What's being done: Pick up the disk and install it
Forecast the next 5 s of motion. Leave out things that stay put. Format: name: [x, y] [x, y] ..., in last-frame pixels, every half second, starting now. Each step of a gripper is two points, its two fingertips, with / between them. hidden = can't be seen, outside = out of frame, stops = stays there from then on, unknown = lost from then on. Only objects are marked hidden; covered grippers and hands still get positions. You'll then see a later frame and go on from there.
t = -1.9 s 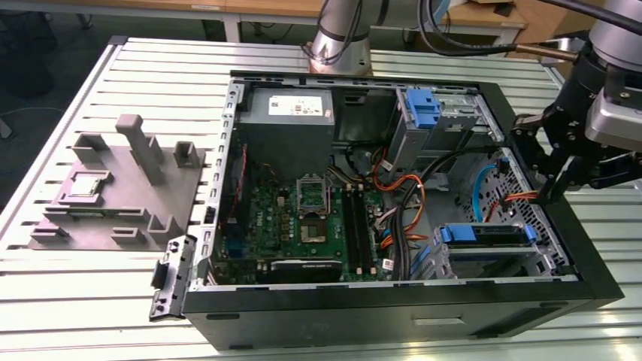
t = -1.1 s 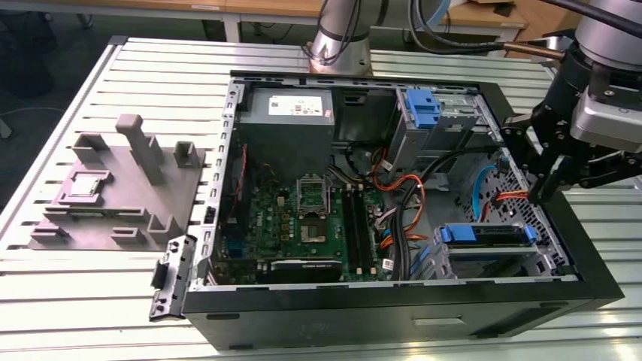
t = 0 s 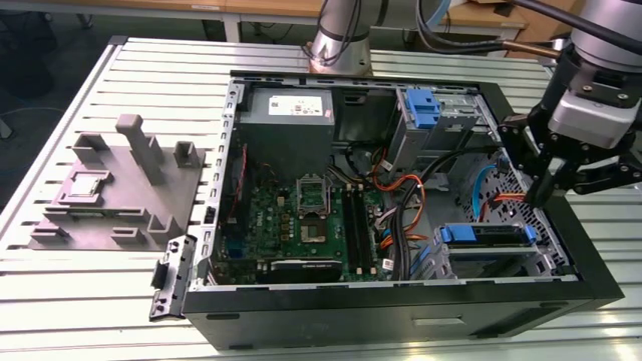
gripper: [533, 200]/[540, 202] [532, 202]/[539, 205] [531, 204]/[537, 207] [529, 206]/[535, 210] [528, 207]/[534, 211] [528, 207]/[533, 211] [523, 207]/[529, 211] [521, 208]/[526, 213] [519, 210]/[524, 214] [515, 208]/[520, 212] [514, 208]/[519, 213]

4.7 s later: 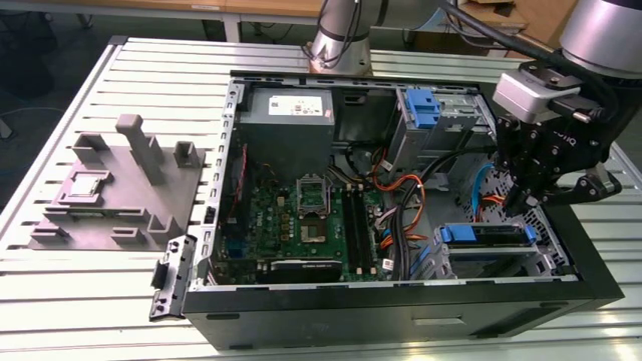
gripper: [514, 206]/[518, 211] [514, 209]/[518, 214] [512, 211]/[516, 215] [510, 212]/[514, 216] [509, 212]/[513, 216] [509, 214]/[512, 219] [507, 216]/[510, 221] stops

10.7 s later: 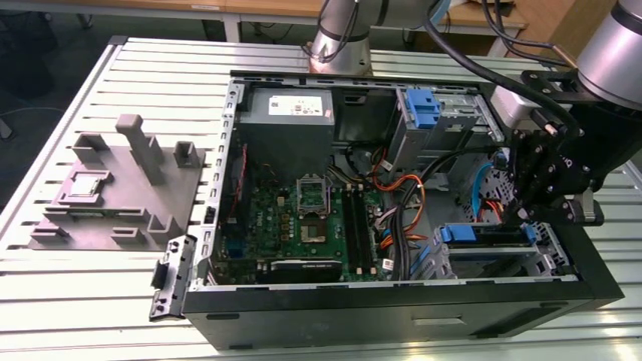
gripper: [512, 221]/[512, 221] [512, 221]/[512, 221] [505, 221]/[505, 221] [496, 221]/[496, 221] [496, 219]/[496, 219] [505, 210]/[505, 210] [509, 199]/[509, 200] [506, 190]/[506, 191] [504, 183]/[504, 183] stops

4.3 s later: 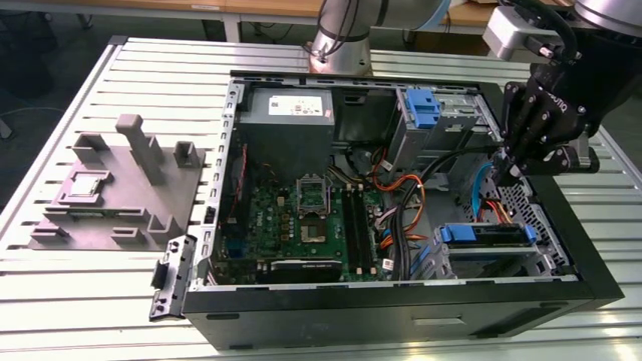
gripper: [503, 182]/[503, 182] [503, 181]/[503, 182] [506, 179]/[506, 180] [503, 174]/[503, 174] [501, 166]/[501, 166] [501, 160]/[501, 160] [500, 154]/[500, 154] [500, 151]/[500, 151] [499, 154]/[500, 156] [496, 153]/[502, 164] [496, 152]/[502, 163]

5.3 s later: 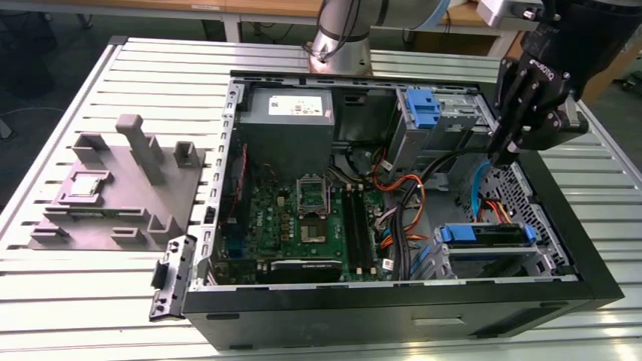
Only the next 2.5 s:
gripper: [496, 150]/[502, 162] [495, 147]/[501, 158] [495, 150]/[501, 161] [494, 155]/[501, 166] [496, 162]/[500, 169] [498, 170]/[498, 170]

